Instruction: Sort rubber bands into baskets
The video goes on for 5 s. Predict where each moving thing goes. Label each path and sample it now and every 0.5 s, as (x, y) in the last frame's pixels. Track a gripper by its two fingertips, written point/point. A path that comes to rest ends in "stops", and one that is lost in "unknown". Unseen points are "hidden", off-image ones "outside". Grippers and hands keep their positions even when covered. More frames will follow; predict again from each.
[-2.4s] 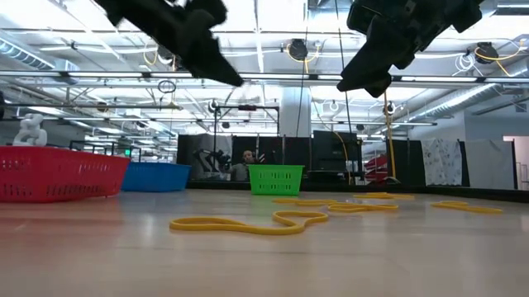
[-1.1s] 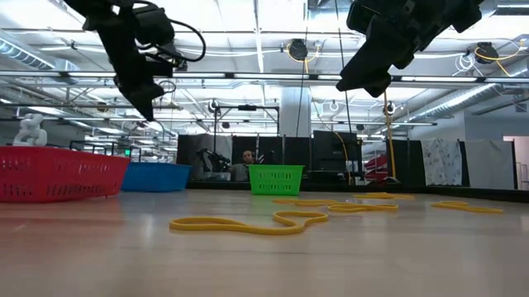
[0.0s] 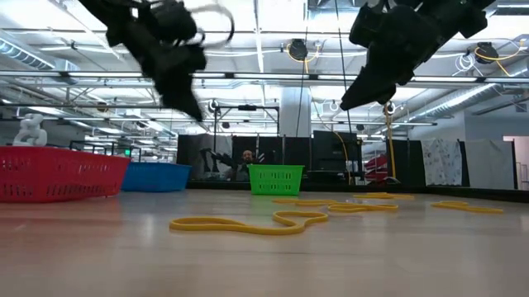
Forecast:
yellow rubber band: (363, 207) (363, 207) (363, 207) (361, 206) (352, 199) (323, 171) (289, 140) (277, 151) hidden hidden hidden
robot's left gripper: (199, 123)/(200, 119) (287, 68)/(284, 59) (366, 142)/(369, 139) (375, 210)/(379, 213) (356, 205)/(356, 206) (322, 90)/(322, 90) (279, 120)/(279, 120) (271, 138)/(271, 138) (271, 149)/(273, 150) (301, 140)/(304, 138) (370, 167)/(375, 167)
robot's right gripper: (342, 103)/(340, 109) (364, 116)/(359, 121) (399, 123)/(391, 130) (408, 121)/(397, 129) (407, 121)/(397, 128) (407, 120)/(396, 128) (374, 122)/(369, 123) (371, 123)/(367, 124) (372, 124)/(368, 125) (383, 126)/(378, 127) (394, 110)/(389, 113)

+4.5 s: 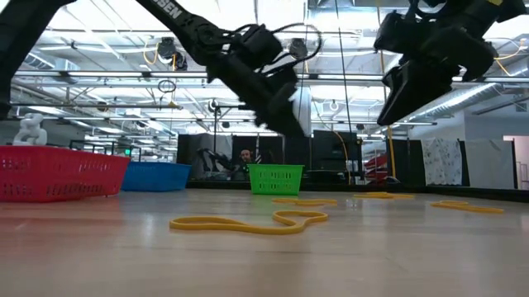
yellow rubber band: (374, 196) (374, 196) (374, 196) (370, 191) (362, 180) (323, 160) (289, 147) (274, 151) (262, 161) (251, 172) (251, 172)
robot's left gripper: (301, 140)/(304, 138) (370, 167)/(375, 167) (364, 200)/(368, 201) (358, 208)/(359, 208) (354, 177)/(354, 177) (323, 127)/(323, 127) (281, 111)/(281, 111) (263, 119)/(263, 119) (264, 119)/(264, 120) (248, 112)/(249, 112) (230, 102)/(230, 101)
robot's right gripper: (383, 126)/(378, 127) (394, 110)/(389, 113) (402, 117)/(398, 120) (400, 115)/(395, 118) (396, 112)/(392, 115) (393, 110)/(390, 113) (387, 108)/(385, 111) (356, 104)/(357, 104) (348, 101)/(353, 98) stops

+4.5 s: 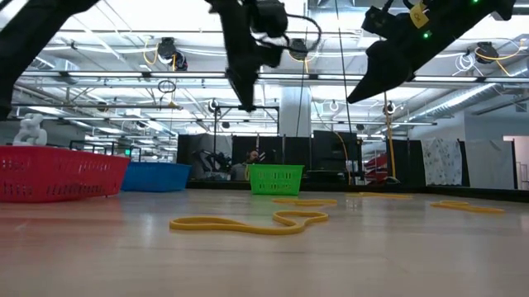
robot's left gripper: (248, 112)/(249, 112) (230, 102)/(230, 101) (239, 165)/(239, 169) (243, 179)/(243, 184) (247, 177)/(247, 181) (234, 177)/(234, 177) (260, 134)/(260, 134) (265, 138)/(266, 139) (254, 140)/(256, 142) (171, 120)/(165, 114) (89, 78)/(60, 59)
robot's right gripper: (348, 102)/(352, 100) (348, 103)/(351, 102) (348, 104)/(352, 103) (347, 105)/(350, 103) (347, 106)/(350, 104) (347, 106)/(350, 104) (347, 106)/(350, 104) (347, 106)/(350, 104) (347, 106)/(350, 104) (341, 101)/(344, 101) (322, 73)/(324, 78)

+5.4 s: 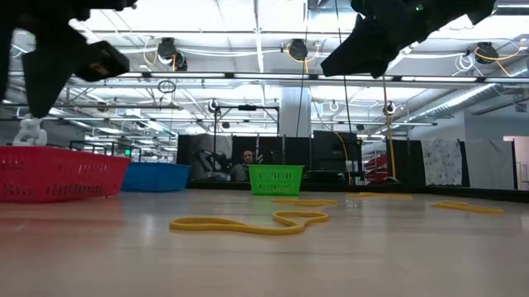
yellow rubber band: hidden hidden hidden hidden (25, 179) (189, 94) (259, 124) (277, 153) hidden hidden hidden
robot's left gripper: (36, 114)/outside (7, 174)/outside (16, 198)/outside outside outside (194, 86)/(194, 85) (263, 101)/(263, 101) (273, 142)/(273, 142) (264, 157)/(266, 157) (266, 125)/(268, 124) (289, 101)/(286, 95)
robot's right gripper: (320, 69)/(322, 74) (321, 70)/(323, 75) (321, 70)/(323, 75) (321, 70)/(323, 75) (320, 69)/(322, 74) (320, 69)/(322, 74) (327, 81)/(328, 84) (328, 86)/(329, 88) (329, 88)/(330, 90) (328, 103)/(328, 103) (324, 98)/(322, 101)

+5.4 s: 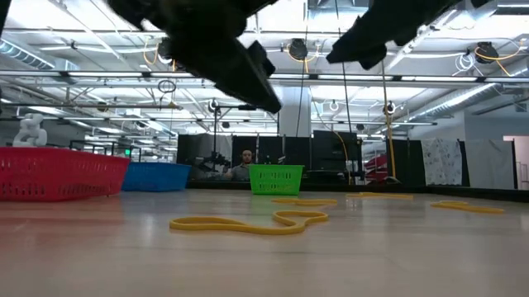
yellow rubber band: (250, 224) (250, 224) (250, 224) (266, 165) (275, 140) (277, 147) (277, 156) (278, 171) hidden hidden hidden
robot's left gripper: (276, 104)/(264, 94) (286, 183)/(272, 182) (265, 246)/(253, 251) (257, 166)/(256, 166) (269, 60)/(269, 60) (270, 107)/(270, 107) (279, 145)/(279, 145) (279, 148)/(281, 147) (277, 134)/(281, 131) (285, 111)/(285, 107) (291, 102)/(290, 99)
robot's right gripper: (332, 55)/(326, 64) outside/(326, 8) outside/(323, 4) outside/(322, 5) (343, 16)/(333, 29) (391, 91)/(384, 98) (419, 126)/(413, 127) (415, 137)/(410, 136) (432, 162)/(427, 159) (453, 193)/(443, 186) (446, 197)/(433, 191)

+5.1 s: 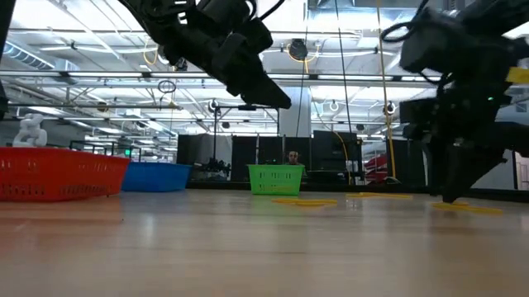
yellow rubber band: (465, 207) (465, 207) (408, 169) (336, 100) (325, 104) (315, 107) (304, 113) (294, 121) (282, 138) (271, 155) (264, 165)
robot's left gripper: (290, 105)/(288, 101) (278, 96)/(275, 92) (273, 54)/(269, 47) (288, 75)/(286, 65) (308, 92)/(306, 82) (314, 104)/(314, 97) (314, 101)/(314, 101) (294, 98)/(294, 98) (273, 125)/(273, 125) (276, 146)/(277, 145) (265, 156)/(270, 152)
robot's right gripper: (445, 202)/(433, 196) (452, 217)/(450, 217) (406, 160)/(406, 160) (333, 86)/(333, 86) (314, 87)/(314, 87) (310, 95)/(310, 95) (311, 95)/(311, 96) (329, 105)/(326, 109) (336, 122)/(333, 124) (329, 118)/(327, 120) (330, 119)/(328, 121)

